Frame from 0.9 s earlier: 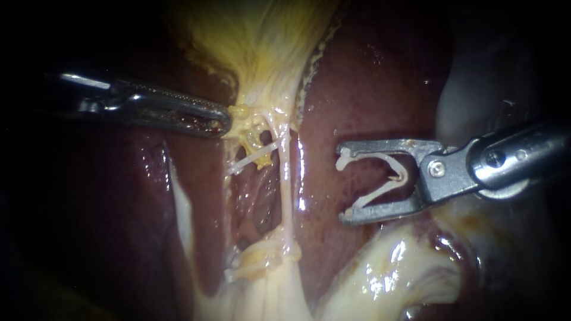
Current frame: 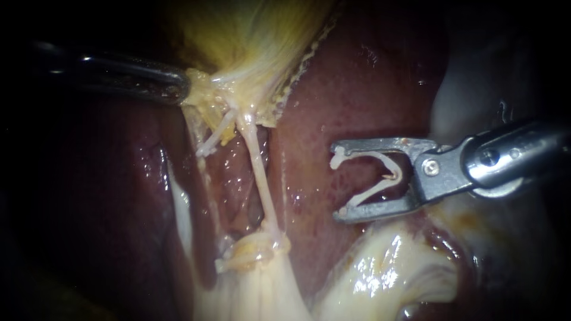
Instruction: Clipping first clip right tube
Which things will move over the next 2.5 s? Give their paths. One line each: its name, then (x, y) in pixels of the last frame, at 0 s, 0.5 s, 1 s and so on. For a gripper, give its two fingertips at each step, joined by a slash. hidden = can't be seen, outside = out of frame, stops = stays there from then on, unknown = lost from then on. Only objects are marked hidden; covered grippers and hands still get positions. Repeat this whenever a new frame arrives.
white surgical clip: (368, 177) (336, 194) (310, 204) (283, 210) (278, 228) (277, 236)
left gripper: (193, 83)/(189, 94) (195, 87)/(192, 99) (197, 90)/(194, 102) (199, 93)/(195, 104) stops
right gripper: (332, 147)/(335, 217) (305, 169)/(303, 231) (282, 181)/(279, 238) (255, 189)/(251, 240) (249, 208)/(245, 266) (247, 218)/(244, 271)

